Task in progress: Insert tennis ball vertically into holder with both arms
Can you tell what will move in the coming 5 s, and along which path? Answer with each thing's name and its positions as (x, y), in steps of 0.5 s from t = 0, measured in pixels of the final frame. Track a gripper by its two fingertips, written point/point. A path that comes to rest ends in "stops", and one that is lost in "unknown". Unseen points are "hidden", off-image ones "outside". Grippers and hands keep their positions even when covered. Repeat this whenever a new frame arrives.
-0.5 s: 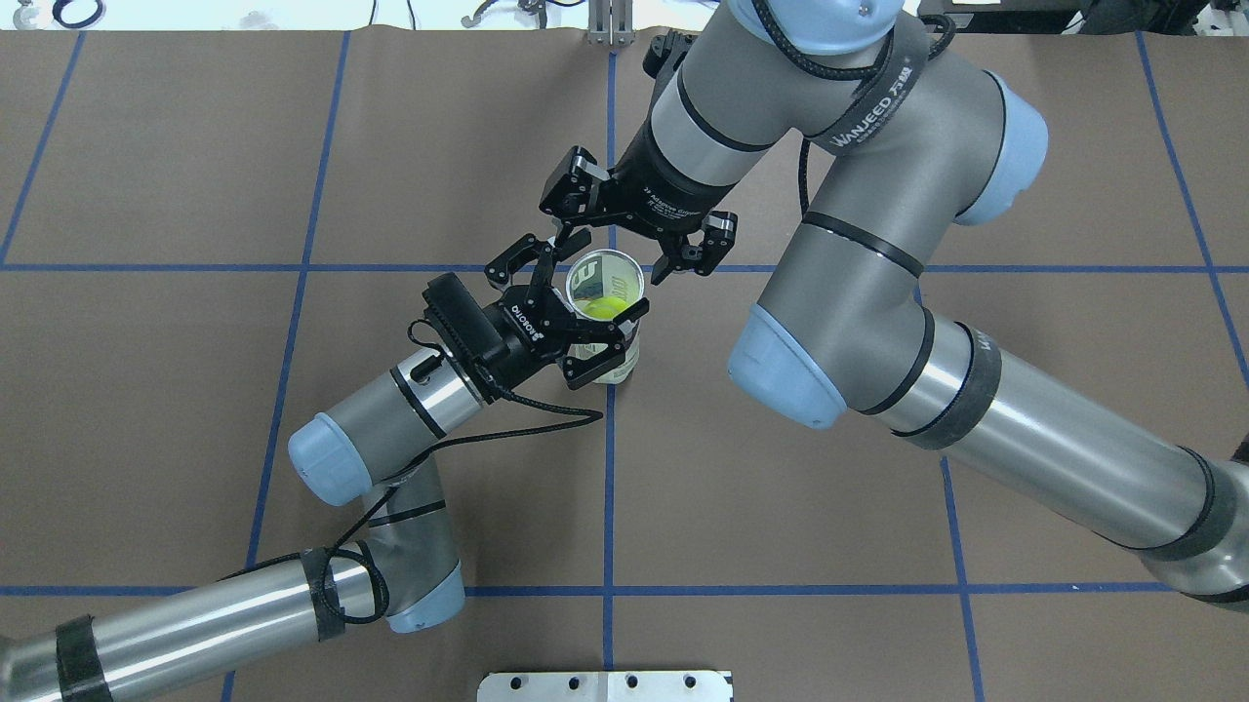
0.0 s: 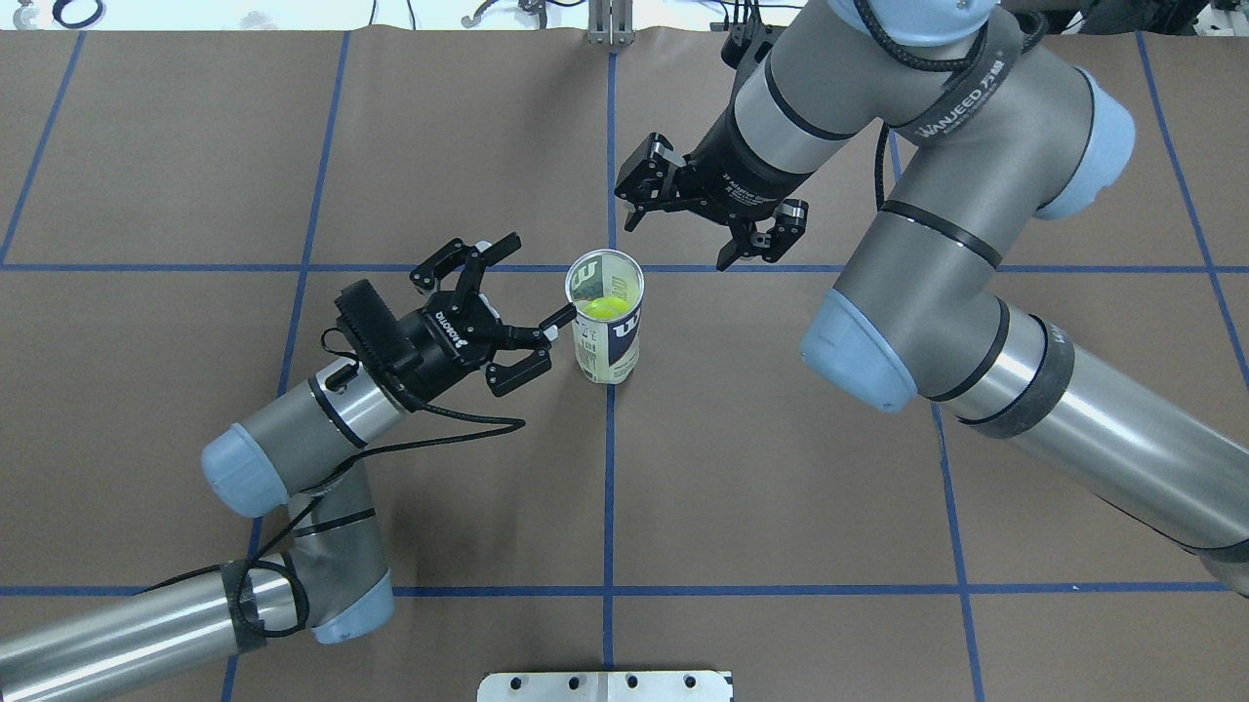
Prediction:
robot's left gripper: (521, 240)/(575, 304) (395, 230)/(447, 285) (246, 213)/(304, 253) (149, 168)/(214, 200) (36, 164)/(106, 181) outside outside outside outside outside outside
robot's right gripper: (631, 227)/(715, 262) (742, 219)/(822, 244) (891, 219)/(969, 227) (965, 208)/(1042, 207) (1034, 186)/(1110, 179) (1137, 192)/(1215, 182) (1208, 197)/outside (1227, 217)/outside (1226, 215)/outside (1247, 217)/outside outside

